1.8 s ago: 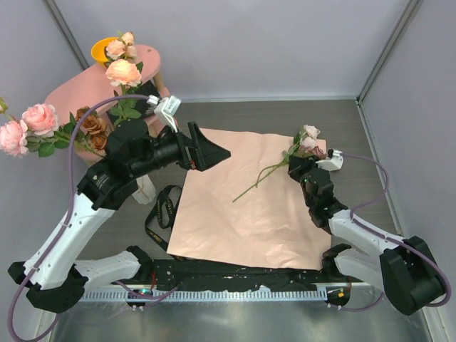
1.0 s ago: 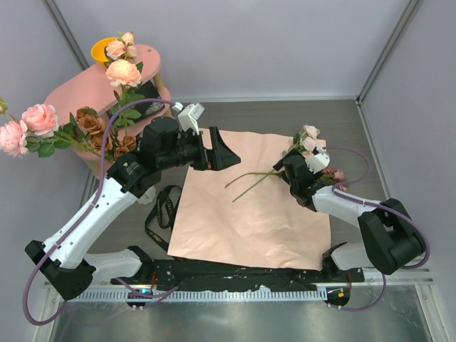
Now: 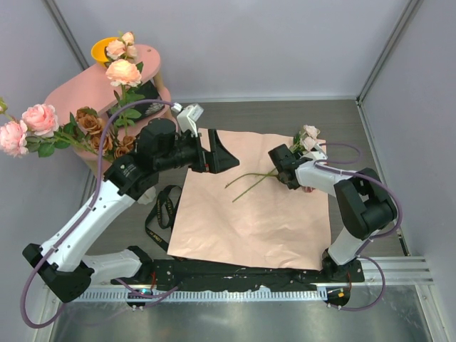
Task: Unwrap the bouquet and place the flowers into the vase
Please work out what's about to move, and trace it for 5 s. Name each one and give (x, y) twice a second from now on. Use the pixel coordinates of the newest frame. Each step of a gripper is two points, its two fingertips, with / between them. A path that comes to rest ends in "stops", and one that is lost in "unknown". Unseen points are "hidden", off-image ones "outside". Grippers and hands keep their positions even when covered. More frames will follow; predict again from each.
mauve rose stem: (279, 180) (285, 180) (292, 171) (277, 158) (258, 155) (228, 132) (73, 86) (51, 115) (48, 130) (48, 138) (49, 140)
robot's left gripper: (219, 159)/(238, 161) (217, 162)/(237, 164) (219, 163)/(238, 164) (241, 169)/(255, 166) (256, 181)/(261, 180) (233, 161)/(233, 161) (136, 127)/(136, 127) (84, 136)/(85, 136) (80, 132)/(81, 131) (73, 137)/(74, 137) (77, 144)/(77, 144)
robot's right gripper: (289, 169)/(298, 180) (291, 175)/(295, 179) (302, 166)/(303, 166) (270, 155)/(271, 155) (258, 161)/(258, 161) (267, 155)/(281, 152) (267, 158)/(283, 159) stops

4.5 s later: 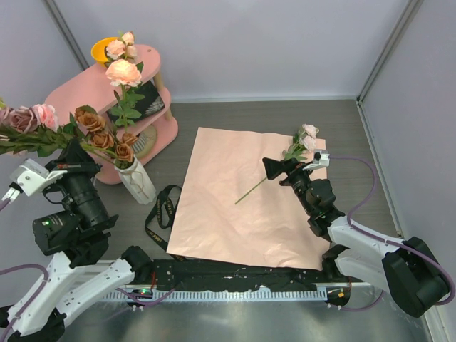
mauve rose stem: (48, 138) (50, 141) (51, 143) (53, 144) (55, 144) (62, 142) (70, 161) (65, 184) (56, 185) (53, 184) (53, 184)
robot's left gripper: (73, 138)/(74, 137) (77, 145)/(77, 145) (84, 142)/(84, 142) (90, 143)/(90, 143) (99, 150)/(99, 150) (102, 150)/(103, 150) (105, 160)/(112, 155) (91, 174)/(114, 154) (104, 178)/(128, 162) (115, 177)/(143, 163) (145, 175)/(170, 170)
robot's right gripper: (264, 158)/(281, 160) (264, 158)/(281, 160) (263, 159)/(280, 161) (263, 159)/(279, 161) (262, 160)/(279, 161) (262, 160)/(278, 162) (262, 160)/(278, 162) (258, 156)/(274, 160) (247, 160)/(266, 165) (248, 164)/(266, 170) (264, 162)/(282, 173)

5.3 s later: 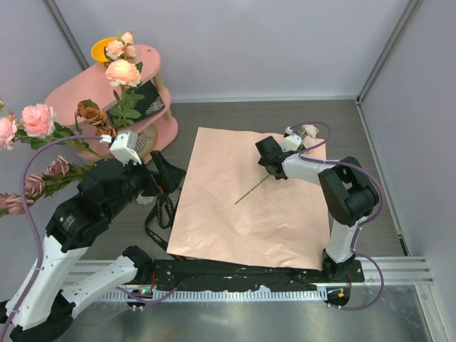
pale pink flower stem: (284, 159) (284, 159) (286, 161) (284, 159) (259, 155) (231, 152) (210, 147) (149, 137) (34, 146) (52, 135) (76, 136)
robot's left gripper: (160, 173)/(185, 170) (168, 171)/(192, 169) (185, 168)/(208, 166) (194, 168)/(216, 166) (203, 171)/(224, 168) (221, 162)/(234, 158) (229, 154)/(230, 154) (155, 138)/(156, 139) (52, 140)/(54, 140) (66, 129)/(68, 129) (101, 137)/(103, 137)
robot's right gripper: (268, 162)/(283, 171) (277, 166)/(283, 169) (284, 168)/(284, 168) (288, 162)/(288, 162) (256, 162)/(256, 162) (236, 171)/(236, 171) (233, 175)/(235, 172) (237, 170)/(249, 161) (234, 174)/(247, 167) stops

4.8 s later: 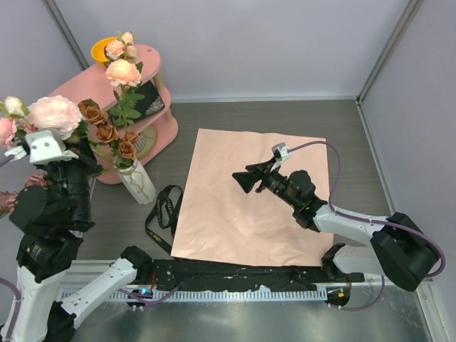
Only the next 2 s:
mauve rose stem: (53, 185) (64, 181) stops
pale pink flower stem: (63, 134) (92, 138) (95, 149) (93, 154) (91, 154)
robot's left gripper: (84, 130)/(86, 130) (102, 143)/(104, 143) (100, 159)/(131, 152) (106, 172)/(131, 168) (133, 128)/(151, 137)
robot's right gripper: (233, 174)/(246, 166) (232, 175)/(244, 168) (231, 175)/(243, 168) (238, 164)/(254, 162) (275, 132)/(299, 136)

